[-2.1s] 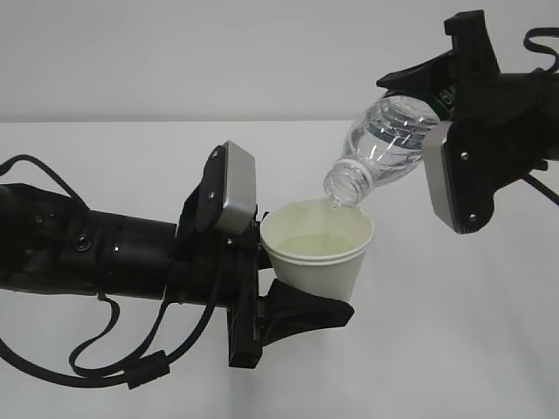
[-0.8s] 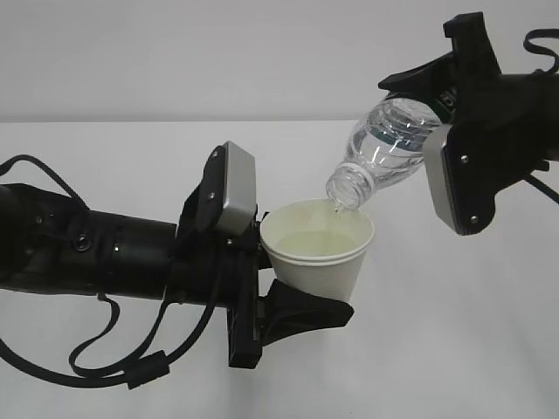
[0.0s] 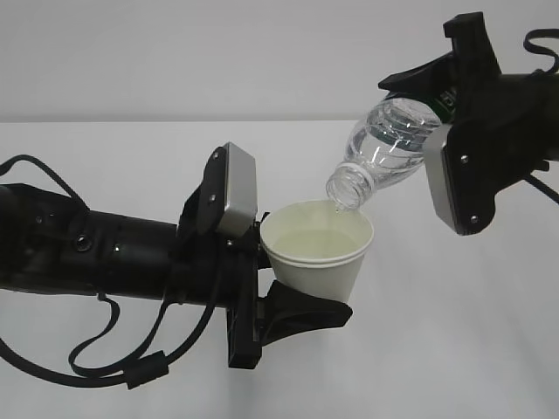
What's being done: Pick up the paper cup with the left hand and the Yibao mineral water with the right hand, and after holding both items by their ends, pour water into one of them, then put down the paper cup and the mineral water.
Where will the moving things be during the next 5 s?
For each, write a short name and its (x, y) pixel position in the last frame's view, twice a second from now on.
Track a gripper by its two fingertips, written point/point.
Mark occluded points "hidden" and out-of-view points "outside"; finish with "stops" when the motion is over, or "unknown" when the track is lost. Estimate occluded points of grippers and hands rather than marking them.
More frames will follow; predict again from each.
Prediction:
clear water bottle with green label: (404, 135) (404, 135) (404, 135) (404, 132) (403, 131) (403, 131) (402, 129) (400, 125) (399, 122) stops
robot's right gripper: (397, 129)/(387, 86) (397, 129)/(387, 86) (397, 129)/(387, 86) (396, 125)/(387, 82) (396, 124)/(386, 81) (395, 124)/(386, 81) (390, 122)/(383, 78) stops

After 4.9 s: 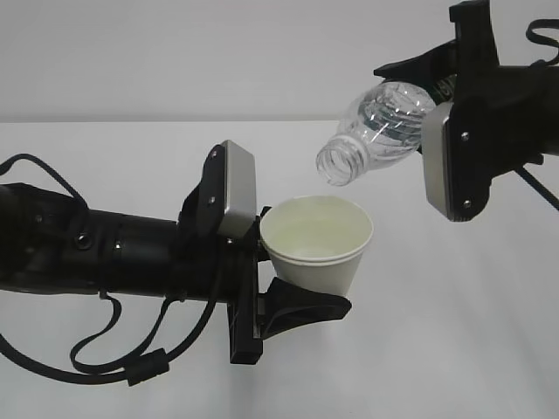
white paper cup: (315, 252) (315, 250) (315, 249) (314, 242) (314, 241) (314, 242) (313, 243) (313, 244) (312, 244) (312, 243) (311, 239)
clear water bottle with green label: (398, 120) (397, 115) (396, 104) (397, 89) (401, 72) (407, 57) (414, 44) (420, 38) (423, 36) (427, 35) (431, 33)
robot's left gripper: (332, 255)/(342, 299) (331, 254)/(342, 297) (331, 252)/(342, 295) (330, 246)/(343, 287) (330, 245)/(342, 287) (330, 245)/(342, 286) (328, 246)/(340, 287) (327, 247)/(339, 289) (326, 248)/(339, 289) (326, 247)/(339, 288) (325, 241)/(339, 281)
robot's right gripper: (387, 121)/(382, 75) (386, 122)/(384, 74) (384, 122)/(387, 73) (384, 116)/(392, 66) (385, 108)/(398, 59) (386, 99)/(406, 52) (388, 93)/(411, 50) (390, 94)/(415, 53) (389, 93)/(416, 54) (390, 89)/(419, 53) (389, 88)/(420, 56)

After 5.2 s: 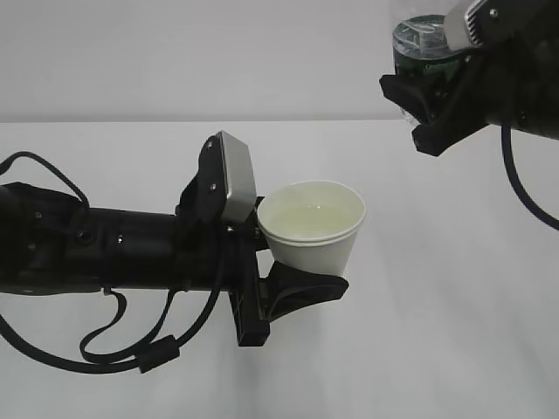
white paper cup: (311, 237) (311, 237) (311, 237) (311, 236) (309, 225) (290, 206) (271, 187) (252, 172) (233, 160) (209, 147) (186, 138)
clear water bottle with green label: (432, 33) (436, 33) (439, 34) (443, 35) (443, 35) (444, 37) stops
robot's left gripper: (325, 241)/(339, 280) (325, 240)/(339, 280) (325, 240)/(339, 280) (325, 240)/(339, 279) (322, 229)/(338, 267) (314, 217)/(332, 252) (285, 194)/(305, 223) (264, 180)/(285, 206) (245, 171)/(266, 194) (226, 162)/(247, 183) (198, 152)/(221, 169)
robot's right gripper: (389, 87)/(421, 56) (389, 84)/(421, 58) (388, 82)/(422, 61) (388, 80)/(422, 63) (388, 79)/(422, 63) (392, 85)/(426, 70) stops

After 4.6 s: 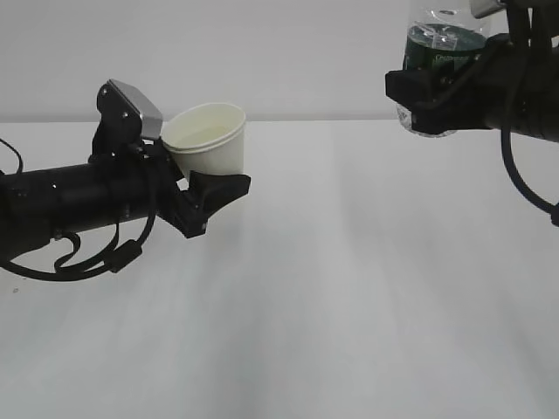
white paper cup: (206, 146) (183, 137) (164, 132) (152, 128) (142, 126) (121, 121) (94, 114) (73, 109) (62, 110) (56, 112) (55, 122)
robot's left gripper: (221, 160)/(243, 180) (196, 151)/(219, 169) (180, 147)/(203, 164) (164, 144)/(188, 159) (155, 142)/(180, 157) (129, 135)/(155, 147) (103, 131)/(130, 141) (79, 126)/(108, 134) (72, 130)/(101, 138) (63, 131)/(93, 137) (65, 144)/(94, 150)

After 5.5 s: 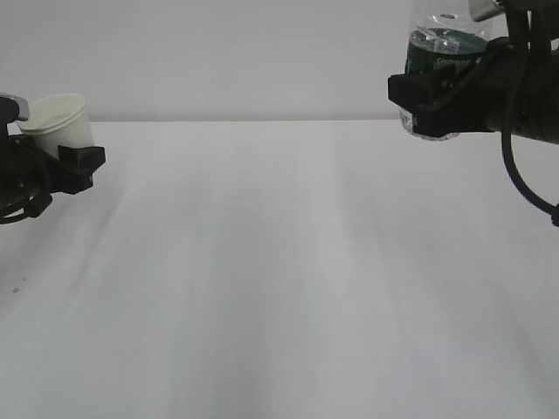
white paper cup: (59, 127) (64, 132) (68, 136) (66, 140) (64, 146) (63, 157) (62, 167) (62, 168) (68, 185) (69, 186) (69, 189)
clear water bottle with green label: (447, 44) (448, 47) (449, 50) (449, 50) (450, 51) (451, 53) (452, 54) (452, 54) (452, 55) stops
robot's left gripper: (67, 146)/(96, 151) (67, 147)/(96, 151) (76, 154)/(104, 158) (79, 158)/(107, 164) (67, 162)/(96, 165) (63, 172)/(92, 175) (62, 179)/(91, 181) (62, 179)/(91, 182) (66, 195)/(95, 197) stops
robot's right gripper: (395, 90)/(429, 75) (398, 94)/(432, 78) (398, 95)/(432, 80) (399, 95)/(433, 80) (399, 96)/(433, 81) (401, 98)/(435, 83) (402, 99)/(436, 84) (402, 99)/(436, 84) (402, 100)/(436, 84) stops

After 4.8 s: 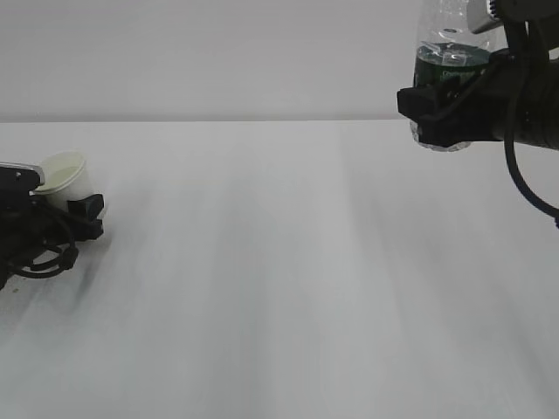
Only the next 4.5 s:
robot's left gripper: (67, 197)/(95, 199) (63, 196)/(98, 199) (61, 193)/(99, 196) (57, 208)/(95, 211) (54, 210)/(93, 212) (50, 211)/(90, 213) (43, 202)/(83, 204) (37, 209)/(79, 212) (32, 201)/(72, 203) (16, 197)/(58, 199)

